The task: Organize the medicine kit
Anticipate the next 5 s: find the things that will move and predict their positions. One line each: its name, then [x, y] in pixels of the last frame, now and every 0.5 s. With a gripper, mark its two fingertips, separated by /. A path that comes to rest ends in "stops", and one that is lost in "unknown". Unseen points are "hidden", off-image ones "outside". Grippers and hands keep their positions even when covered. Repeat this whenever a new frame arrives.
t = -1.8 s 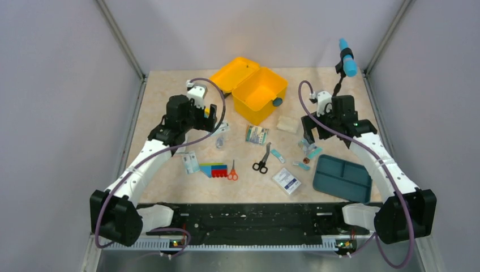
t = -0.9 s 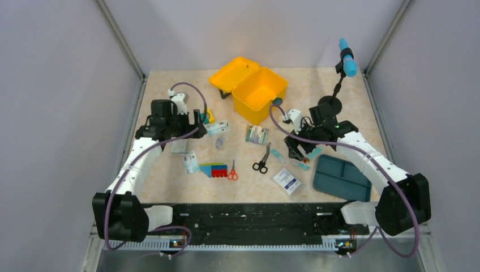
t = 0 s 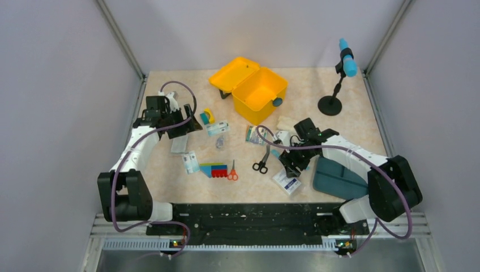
white packet with blue label: [287, 181] [281, 152] [276, 123] [270, 79] [266, 84] [265, 92] stops
robot's left gripper: [186, 133]/[201, 128] [187, 132]/[202, 126] [187, 126]/[202, 121] [185, 119]/[200, 115] [183, 118]/[198, 115] [183, 120]/[198, 118] [183, 122]/[198, 119] [182, 121]/[198, 121] [195, 128]/[209, 131] stops
robot's right gripper: [288, 176]/[294, 166] [290, 175]/[290, 175] [280, 122]/[280, 122] [274, 64]/[274, 64] [269, 81]/[269, 80] [266, 89]/[266, 89] [264, 89]/[268, 84] [279, 90]/[291, 80] [294, 140]/[301, 135] [299, 142]/[305, 137] [283, 137]/[288, 131]

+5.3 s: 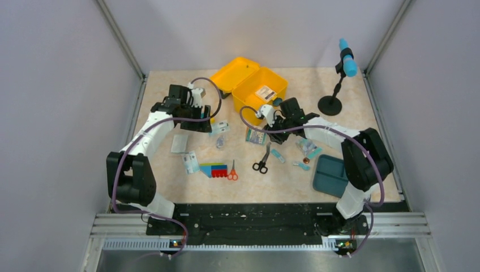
cream soft pack: hidden hidden [288, 124] [273, 85] [263, 87] [262, 93] hidden [265, 92] stops
robot's right gripper: [272, 139]/[275, 133] [281, 128]/[284, 122] [286, 130]/[287, 130] [279, 99]/[279, 98] [264, 81]/[264, 81] [263, 84]/[263, 84] [266, 93]/[267, 92] [262, 94]/[269, 86] [277, 110]/[282, 104] [267, 142]/[270, 136] [260, 141]/[261, 134]

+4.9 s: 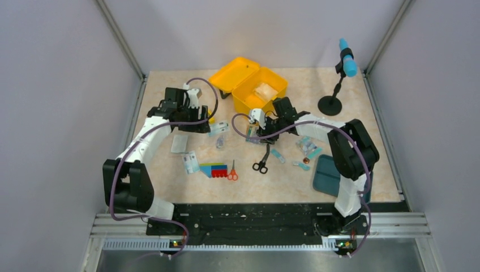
multicoloured bandage pack: [257, 135] [254, 135] [256, 141] [257, 141] [259, 140] [262, 95] [263, 86] [264, 88] [265, 89] stops
robot's right gripper: [260, 141]/[262, 134] [259, 137]/[259, 137] [261, 140]/[261, 139] [258, 141]/[259, 133] [260, 138]/[260, 138] [265, 95]/[265, 95] [268, 79]/[269, 78] [271, 87]/[271, 87] [268, 88]/[272, 86] [271, 76]/[287, 68] [302, 119]/[316, 115]

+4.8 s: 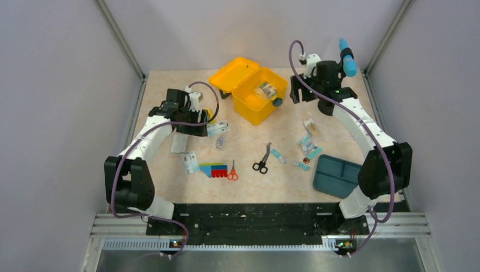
pale grey gauze pad packet: [179, 144] [179, 144] [179, 144] [182, 142] [203, 115] [224, 90] [230, 89] [232, 89] [235, 88] hidden [266, 93]
robot's left gripper: [193, 132]/[207, 134] [203, 127]/[216, 131] [175, 140]/[187, 139] [185, 147]/[185, 147] [207, 116]/[207, 116] [225, 94]/[225, 94] [229, 95]/[229, 95] [229, 98]/[229, 98] [218, 96]/[224, 103] [214, 109]/[221, 115] [213, 112]/[220, 117]
robot's right gripper: [291, 95]/[307, 90] [304, 137]/[317, 131] [303, 137]/[315, 131] [301, 136]/[313, 130] [282, 120]/[292, 112] [243, 96]/[244, 82] [234, 94]/[232, 83] [229, 89]/[229, 88] [242, 82]/[242, 82] [259, 86]/[259, 85] [271, 85]/[271, 85]

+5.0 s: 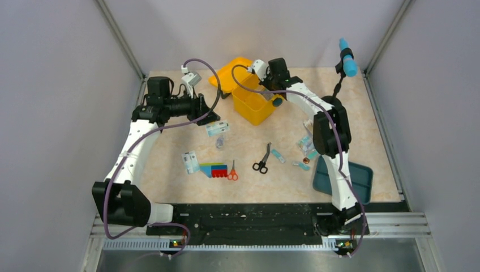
clear bag of teal wipes: [309, 148] [309, 148] [309, 148] [309, 148] [309, 148] [309, 147] [305, 141] [283, 122] [260, 103] [256, 103] [255, 104]
robot's left gripper: [213, 112]/[220, 117] [209, 112]/[220, 118] [182, 135]/[194, 132] [182, 152]/[191, 148] [187, 129]/[198, 125] stops
robot's right gripper: [272, 85]/[272, 85] [269, 90]/[274, 83] [273, 80]/[283, 71] [278, 108]/[287, 98] [299, 129]/[309, 121] [301, 151]/[312, 141] [302, 143]/[308, 138] [268, 94]/[273, 88] [253, 99]/[258, 95] [251, 100]/[260, 93] [256, 97]/[265, 89]

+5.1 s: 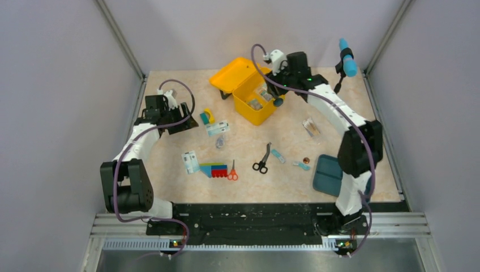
bag of cotton swabs: [311, 128] [311, 128] [311, 127] [289, 97] [259, 87] [252, 98] [254, 102] stops
robot's left gripper: [185, 128]/[197, 125] [185, 129]/[197, 125] [185, 128]/[197, 124] [185, 128]/[197, 125] [185, 129]/[197, 125] [184, 129]/[197, 125] [185, 129]/[197, 126] [197, 130]/[206, 128] [220, 128]/[229, 130] [224, 136]/[224, 137] [226, 116]/[226, 116]
robot's right gripper: [269, 91]/[277, 84] [307, 120]/[313, 115] [314, 128]/[315, 128] [297, 103]/[298, 103] [256, 86]/[256, 86] [254, 98]/[255, 97] [254, 100]/[255, 99] [245, 100]/[247, 95] [250, 102]/[253, 97] [255, 95]/[259, 90] [255, 102]/[259, 96]

